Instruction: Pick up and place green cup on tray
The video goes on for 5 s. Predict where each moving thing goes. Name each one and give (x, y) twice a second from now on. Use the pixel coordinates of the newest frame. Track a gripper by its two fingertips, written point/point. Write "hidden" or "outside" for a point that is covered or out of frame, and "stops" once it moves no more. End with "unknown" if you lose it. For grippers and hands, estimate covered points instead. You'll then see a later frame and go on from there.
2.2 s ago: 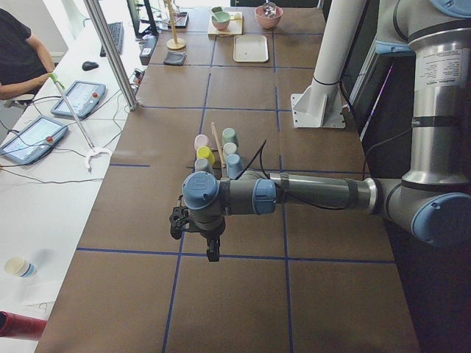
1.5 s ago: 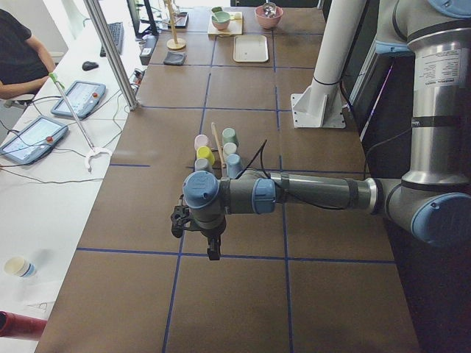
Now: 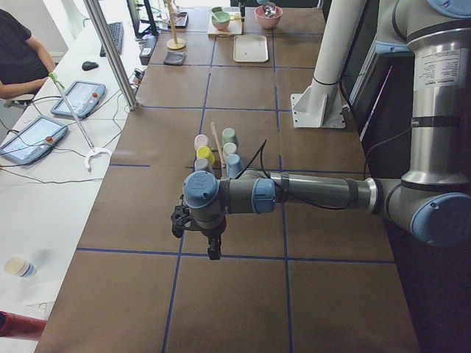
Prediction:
cream tray: (251, 49) (251, 49) (251, 49) (251, 49) (251, 49) (250, 49) (244, 52) (236, 60) (235, 80) (236, 94) (237, 103)
robot's right gripper: (243, 22)/(243, 16) (245, 30)/(246, 25) (250, 35)/(250, 30) (251, 38)/(251, 34) (251, 38)/(251, 36) (251, 37)/(251, 37) (245, 37)/(245, 37) (237, 47)/(237, 46) (236, 65)/(236, 65) (240, 82)/(240, 82) (243, 88)/(243, 88)

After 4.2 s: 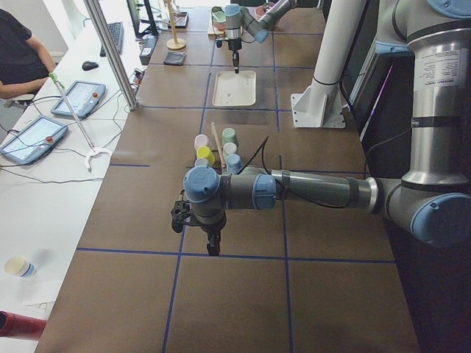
cream tray: (235, 88) (236, 97) (238, 106) (238, 111) stops
robot's left gripper: (217, 250)/(219, 224) (217, 250)/(219, 224) (217, 250)/(219, 224) (215, 243)/(217, 217) (212, 204)/(220, 181) (217, 173)/(227, 153) (218, 153)/(230, 138) (227, 123)/(238, 109) (226, 113)/(240, 105) (225, 110)/(242, 113) (224, 110)/(240, 121)
robot's right gripper: (237, 73)/(237, 72) (242, 86)/(242, 86) (243, 89)/(243, 88) (238, 82)/(239, 80) (231, 58)/(235, 53) (234, 39)/(237, 35) (237, 33)/(239, 28) (238, 31)/(240, 26) (240, 27)/(241, 22) (241, 22)/(242, 17) (244, 18)/(244, 13)

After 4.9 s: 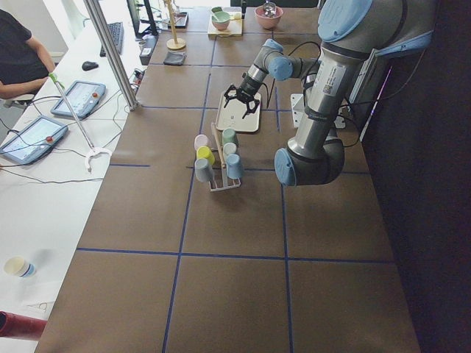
robot's left gripper: (225, 109)/(242, 119) (224, 116)/(236, 129) (227, 123)/(239, 135) (231, 129)/(243, 141) (230, 132)/(242, 143) (226, 133)/(238, 145) (224, 136)/(236, 147) (223, 136)/(234, 148) (221, 137)/(233, 149) (221, 139)/(230, 148) (218, 133)/(226, 142)
robot's right gripper: (244, 19)/(244, 13) (246, 16)/(245, 10) (246, 12)/(246, 6) stops

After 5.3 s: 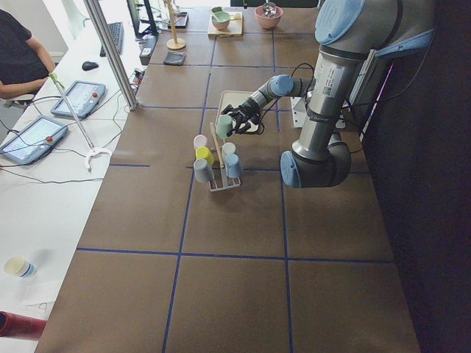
green cup: (224, 126) (228, 116) (232, 106) (236, 96) (235, 96) (234, 98) (235, 97) stops
robot's left gripper: (218, 127)/(227, 136) (220, 114)/(229, 124) (225, 101)/(235, 112) (227, 92)/(237, 96) (226, 96)/(233, 93) (227, 100)/(233, 94) (230, 100)/(235, 94) (231, 99)/(236, 92) (232, 101)/(237, 94) stops

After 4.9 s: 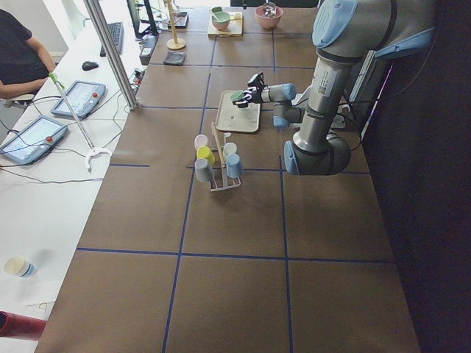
robot's left gripper: (234, 103)/(240, 95) (234, 103)/(241, 95) (234, 97)/(242, 87) (231, 74)/(241, 65) (209, 75)/(218, 68) (188, 89)/(198, 82) (177, 126)/(188, 115) (181, 174)/(190, 156) (201, 232)/(211, 210) (217, 249)/(222, 224) (221, 251)/(223, 224)

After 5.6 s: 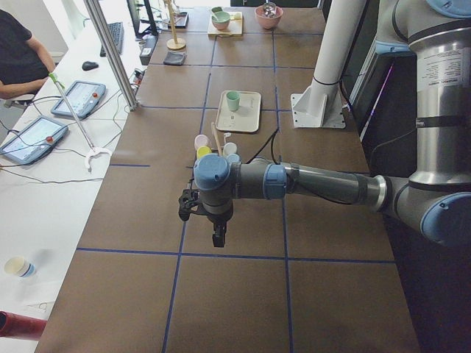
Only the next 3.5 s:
robot's left gripper: (222, 243)/(225, 217) (220, 242)/(224, 216) (225, 252)/(228, 225) (230, 258)/(232, 231) (233, 259)/(234, 232) (233, 255)/(236, 229) stops

